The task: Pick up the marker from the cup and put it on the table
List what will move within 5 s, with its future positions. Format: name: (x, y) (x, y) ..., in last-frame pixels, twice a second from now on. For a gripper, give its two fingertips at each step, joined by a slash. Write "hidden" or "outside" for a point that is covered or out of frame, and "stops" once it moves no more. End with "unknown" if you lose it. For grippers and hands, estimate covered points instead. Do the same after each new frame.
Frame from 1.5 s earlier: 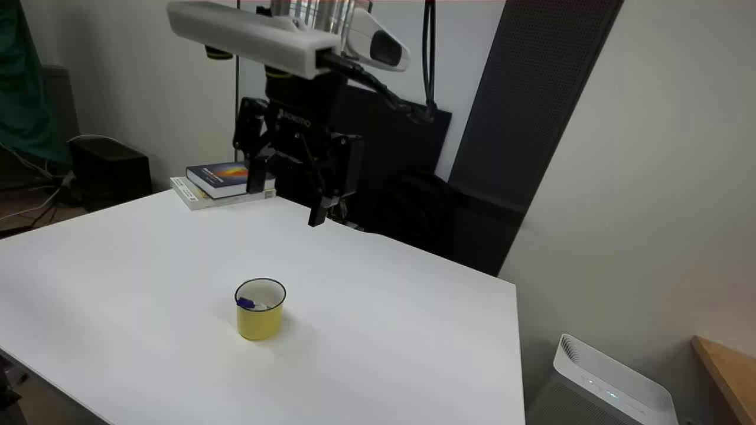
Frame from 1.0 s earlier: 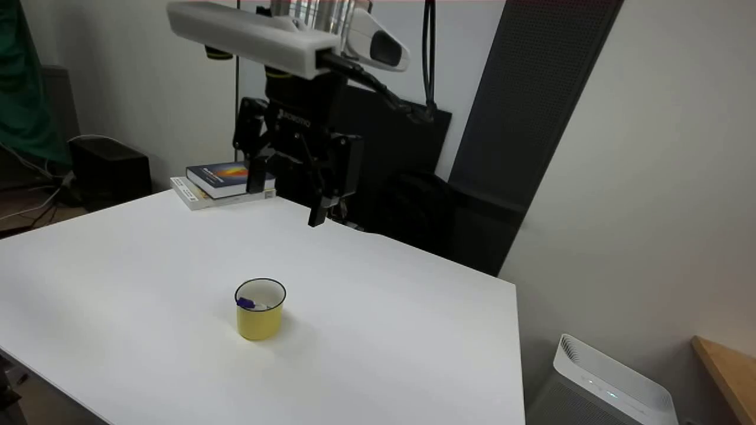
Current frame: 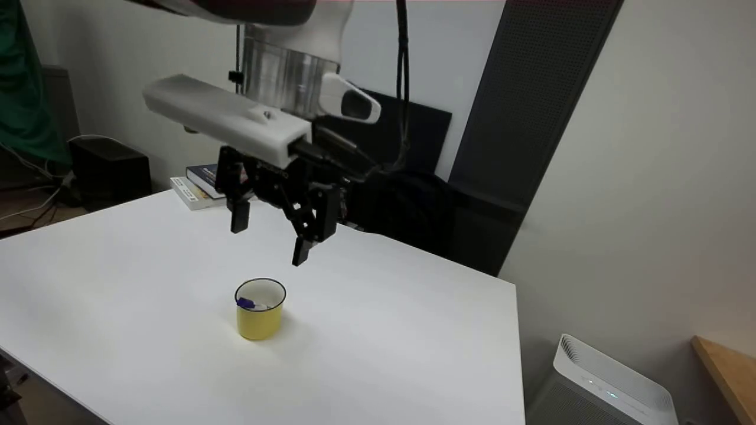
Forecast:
gripper: (299, 259)/(244, 230) (284, 294)/(231, 262) (264, 315)/(213, 279) (275, 293)/(231, 257) (274, 280)/(236, 246) (261, 281)/(226, 248) (259, 298)/(226, 265) (258, 310)/(226, 276) (252, 317)/(220, 282) (257, 325)/(227, 292) (255, 325)/(230, 297)

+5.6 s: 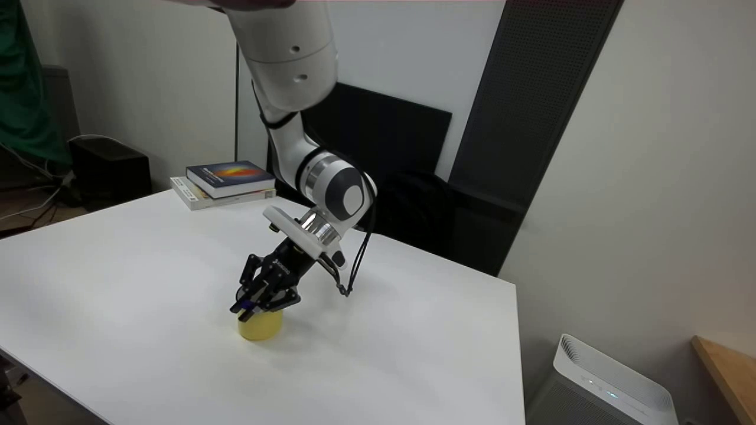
white marker with blue cap: (256, 308) (257, 309) (257, 311) (257, 312) (257, 312) (257, 312) (257, 312) (258, 312) (261, 313) (263, 308) (266, 278)
gripper: (242, 320)/(234, 312) (241, 315)/(238, 312) (252, 288)/(249, 285) (259, 274)/(253, 269) (272, 297)/(246, 277) (282, 312)/(243, 284) (279, 325)/(241, 297) (269, 328)/(242, 309) (256, 325)/(249, 320) (255, 319)/(252, 317) (264, 285)/(260, 282)

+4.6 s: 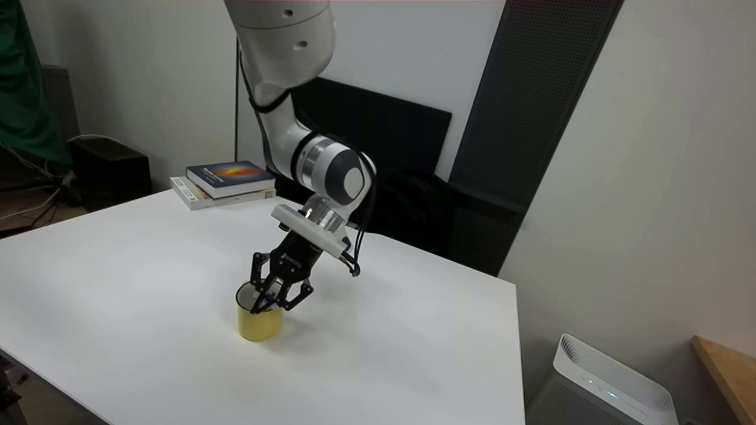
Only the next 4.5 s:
white marker with blue cap: (263, 307) (267, 270) (258, 253) (246, 240) (217, 268) hidden hidden hidden hidden (197, 387)
gripper: (257, 315)/(254, 313) (264, 276)/(261, 274) (261, 244)/(257, 242) (241, 245)/(237, 244) (216, 278)/(212, 277) (196, 306)/(192, 305) (206, 317)/(202, 317) (193, 351)/(189, 351) (187, 375)/(183, 375) (198, 397)/(174, 394)

